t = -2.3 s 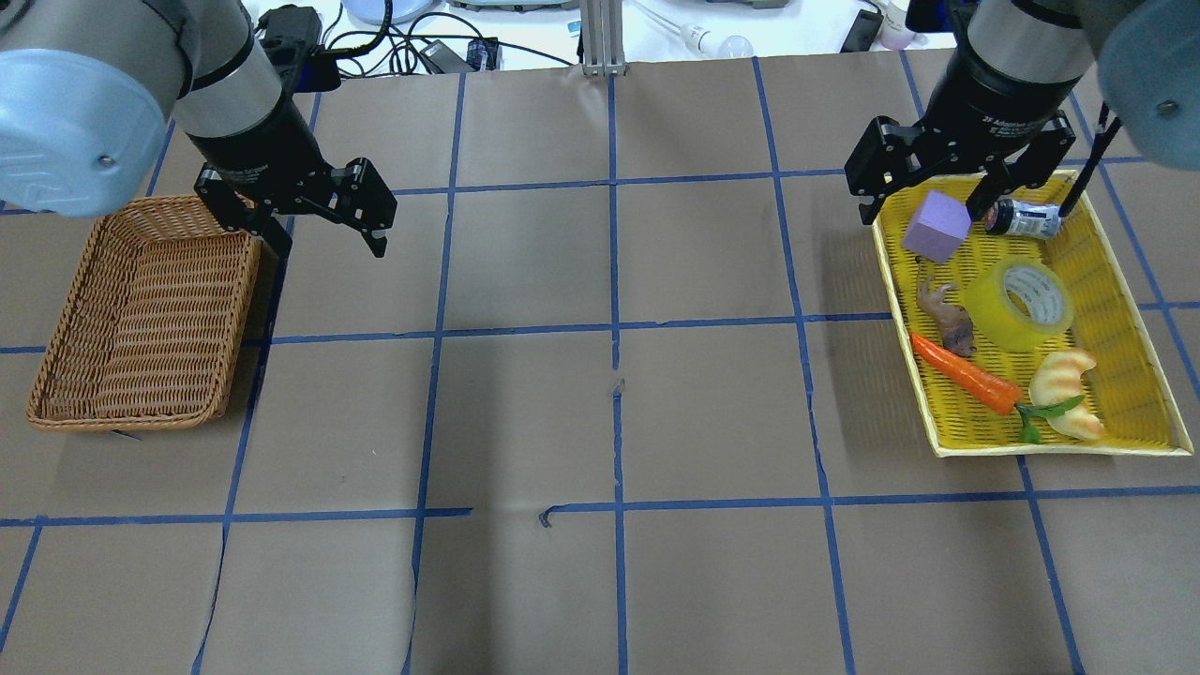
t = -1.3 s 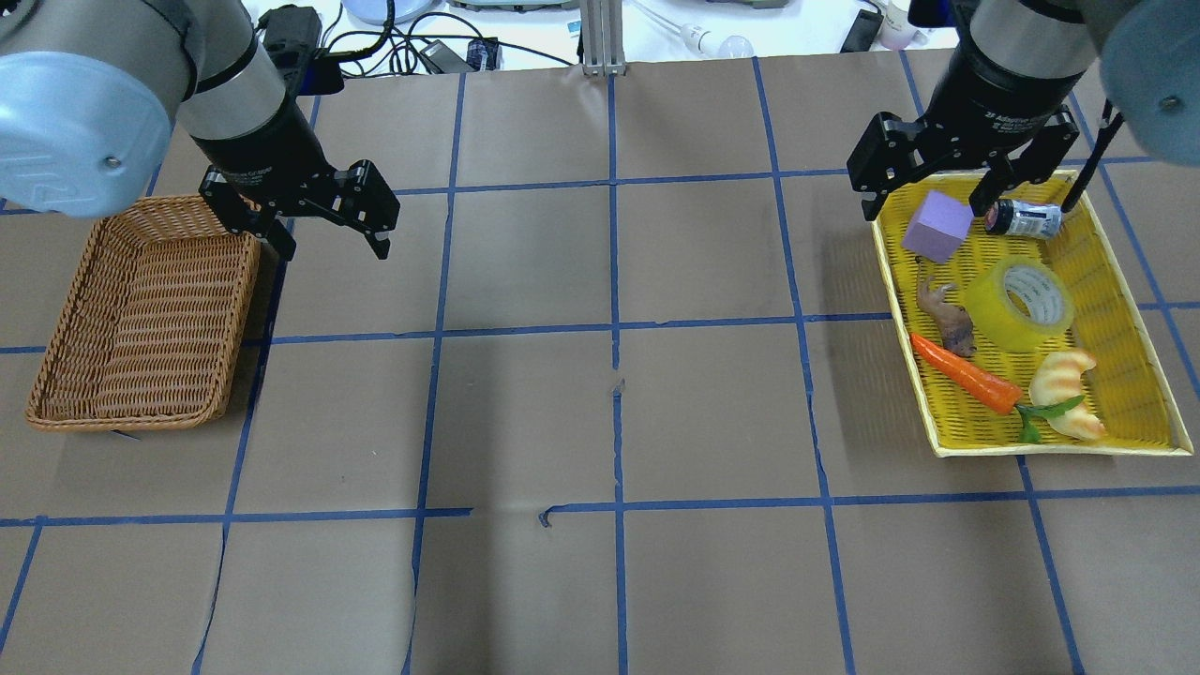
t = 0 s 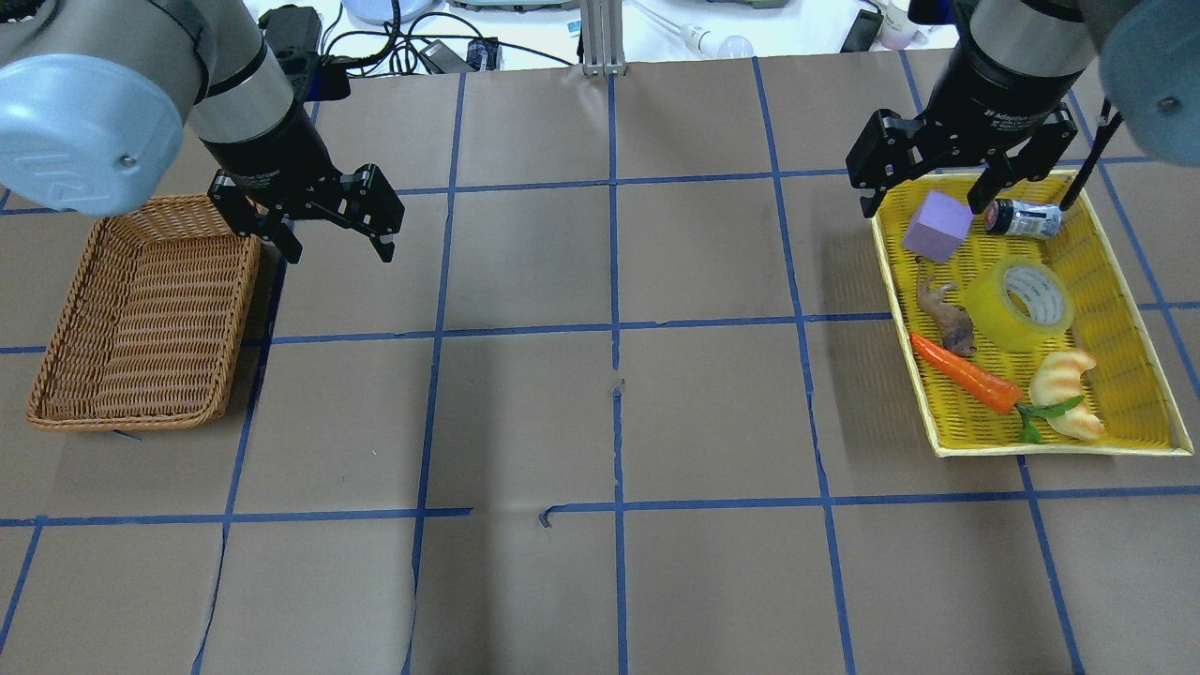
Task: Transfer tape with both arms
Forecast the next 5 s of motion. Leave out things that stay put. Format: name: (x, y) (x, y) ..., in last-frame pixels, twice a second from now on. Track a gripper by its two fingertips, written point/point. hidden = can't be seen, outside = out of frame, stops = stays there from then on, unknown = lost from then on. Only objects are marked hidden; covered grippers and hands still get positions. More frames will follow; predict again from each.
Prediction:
yellow tape roll: (1020, 304) (1020, 304) (1020, 304) (1020, 304) (1020, 304) (1020, 304) (1020, 305) (1024, 309) (1051, 284) (1048, 256) (892, 276)
robot's right gripper: (869, 209)/(968, 206) (871, 216)/(969, 214) (924, 209)/(1023, 214) (992, 213)/(1083, 225) (996, 232)/(1075, 243) (972, 274)/(1046, 285) (960, 289)/(1030, 300) (966, 296)/(1015, 304) (1004, 275)/(1022, 277) (1009, 231)/(1028, 232) (847, 235)/(865, 236)

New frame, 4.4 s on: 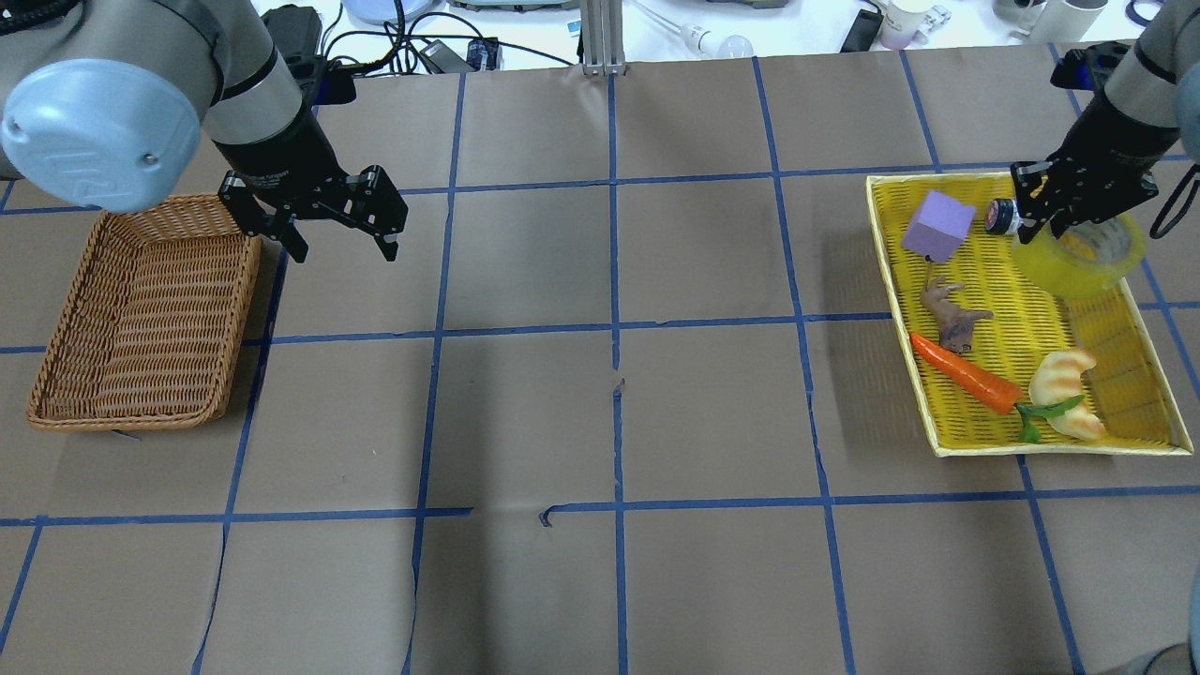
yellow tape roll: (1082, 251) (926, 272) (769, 293) (686, 326) (629, 363) (572, 401) stops
robot's left gripper: (307, 257)/(390, 255) (302, 252)/(386, 249) (296, 243)/(381, 240) (299, 247)/(383, 245) (303, 252)/(386, 249) (304, 253)/(387, 250) (306, 254)/(389, 251) (342, 259)/(422, 251) (432, 290)/(509, 281) (468, 341)/(537, 334) (498, 376)/(565, 373)
robot's right gripper: (1023, 238)/(1042, 239) (883, 230)/(902, 231) (723, 268)/(741, 270) (584, 316)/(601, 320) (539, 359)/(554, 364) (529, 383)/(547, 388) (525, 344)/(580, 366) (630, 276)/(698, 303) (756, 240)/(833, 263) (799, 234)/(881, 254) (823, 251)/(910, 267)

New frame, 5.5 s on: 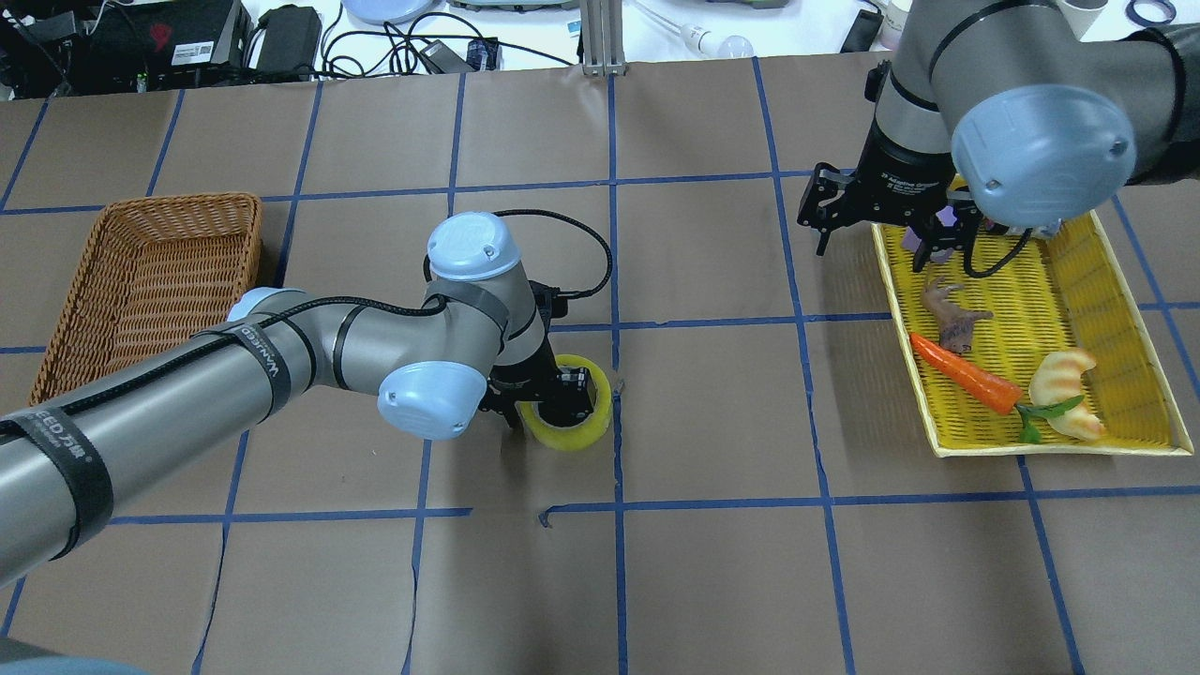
yellow tape roll: (566, 401) (576, 400) (582, 391) (531, 375) (405, 341) (244, 327) (149, 343) (138, 337) (158, 325) stops
robot's left gripper: (515, 419)/(576, 420) (524, 391)/(566, 391) (537, 385)/(553, 386) (502, 370)/(517, 370) (362, 330)/(378, 332) (191, 316)/(207, 317) (89, 339)/(104, 341) (87, 326)/(102, 328) (114, 315)/(129, 317) (93, 291)/(133, 296) (88, 242)/(158, 245)
robot's right gripper: (825, 249)/(912, 265) (824, 246)/(912, 262) (825, 245)/(912, 261) (825, 247)/(913, 262) (826, 249)/(914, 264) (826, 245)/(914, 261) (814, 235)/(903, 253) (811, 228)/(902, 248) (813, 231)/(904, 250) (814, 223)/(905, 242) (818, 216)/(910, 233)

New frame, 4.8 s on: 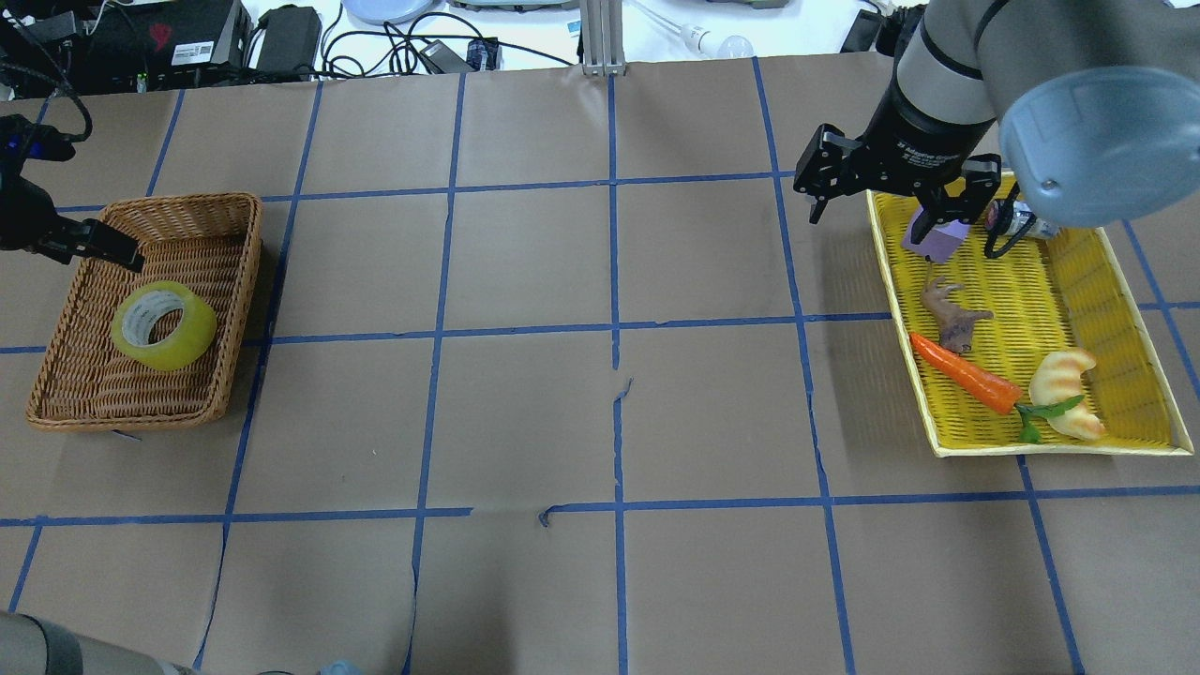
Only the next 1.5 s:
robot's left gripper: (72, 258)/(138, 265) (144, 221)/(219, 215) (246, 227)/(330, 219) (254, 227)/(342, 217)

